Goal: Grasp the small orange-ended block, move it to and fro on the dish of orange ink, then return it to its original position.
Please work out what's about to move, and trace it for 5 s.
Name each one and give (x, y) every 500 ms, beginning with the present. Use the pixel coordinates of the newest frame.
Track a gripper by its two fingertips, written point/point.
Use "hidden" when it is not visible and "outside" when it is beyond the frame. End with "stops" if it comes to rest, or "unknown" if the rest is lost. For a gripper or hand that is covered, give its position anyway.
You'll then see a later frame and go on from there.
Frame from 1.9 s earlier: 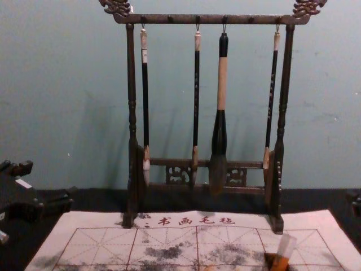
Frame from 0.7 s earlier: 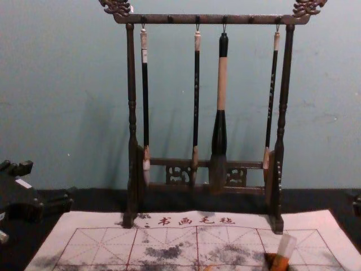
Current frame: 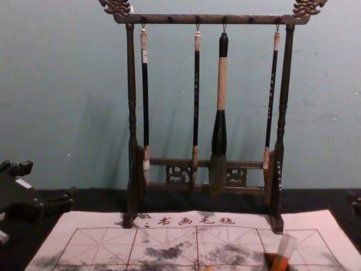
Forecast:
robot's right gripper: (351, 194)/outside (351, 194)/outside (348, 199)/outside (325, 221)/outside (289, 231)/(330, 224) (270, 229)/(312, 231) (264, 236)/(307, 241) (263, 237)/(306, 242) (269, 237)/(300, 241) (280, 239)/(291, 240) (283, 239)/(290, 239)

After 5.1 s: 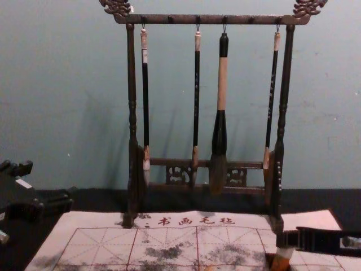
small orange-ended block: (283, 255) (280, 240) (264, 193) (223, 219) (209, 246) (200, 255) (199, 260) (201, 261) (210, 262) (213, 267) (206, 270)
robot's right gripper: (284, 239)/(290, 239) (284, 212)/(290, 212) (264, 169)/(269, 166) (221, 198)/(225, 192) (204, 229)/(207, 224) (194, 236)/(197, 231) (193, 241)/(196, 235) (195, 242)/(198, 237) (203, 243)/(207, 237) (208, 251)/(211, 245) (201, 259)/(203, 252)

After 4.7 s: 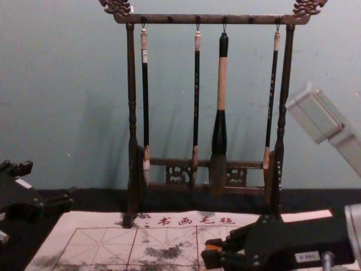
small orange-ended block: (213, 269) (202, 270) (192, 270) (183, 269) (189, 265) (196, 263) (203, 261) (206, 260) (203, 257) (204, 258) (210, 262)
robot's right gripper: (206, 255)/(209, 249) (196, 262)/(199, 255) (184, 261)/(187, 255) (177, 256)/(180, 250) (183, 251)/(187, 245) (191, 247)/(195, 241) (200, 246)/(203, 241) (203, 244)/(206, 239) (196, 240)/(200, 234) (198, 239)/(202, 234) (204, 244)/(207, 239)

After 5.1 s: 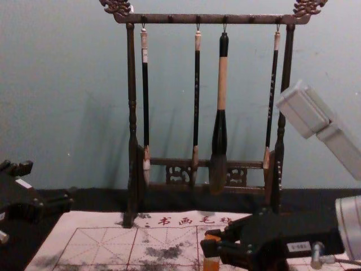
small orange-ended block: (212, 263) (215, 268) (210, 270) (196, 270) (192, 267) (190, 265) (198, 265) (207, 265) (210, 266) (202, 269) (194, 270)
robot's right gripper: (205, 245)/(209, 239) (209, 251)/(212, 245) (204, 260)/(206, 253) (189, 260)/(192, 253) (180, 255)/(183, 248) (183, 246)/(187, 240) (196, 243)/(199, 237) (204, 245)/(207, 239) (205, 251)/(208, 244) (197, 258)/(200, 251) (186, 259)/(189, 252)

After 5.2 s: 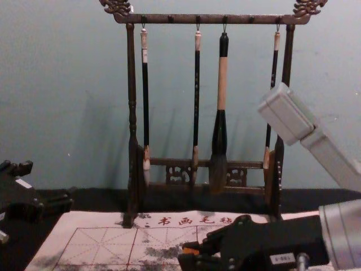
small orange-ended block: (190, 270) (186, 269) (192, 266) (198, 264) (204, 260) (218, 218) (254, 188) (283, 207) (287, 230) (286, 240) (285, 243)
robot's right gripper: (183, 259)/(186, 252) (179, 252)/(182, 245) (185, 248)/(188, 242) (193, 247)/(196, 240) (198, 244)/(201, 238) (211, 198)/(215, 193) (253, 160)/(257, 156) (284, 185)/(289, 181) (286, 207)/(292, 204) (285, 217)/(290, 214) (282, 219)/(288, 216)

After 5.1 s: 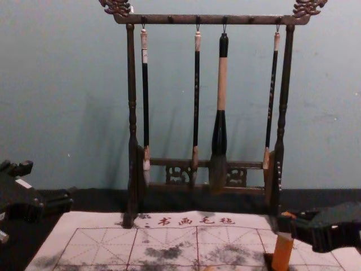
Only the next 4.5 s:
small orange-ended block: (284, 243) (282, 251) (280, 255) stops
robot's right gripper: (282, 220)/(288, 217) (279, 231)/(284, 228) (277, 239)/(282, 236) (276, 240)/(282, 236) (265, 244)/(288, 230) (259, 246)/(296, 223) (294, 197)/(337, 178) (310, 229)/(355, 207) stops

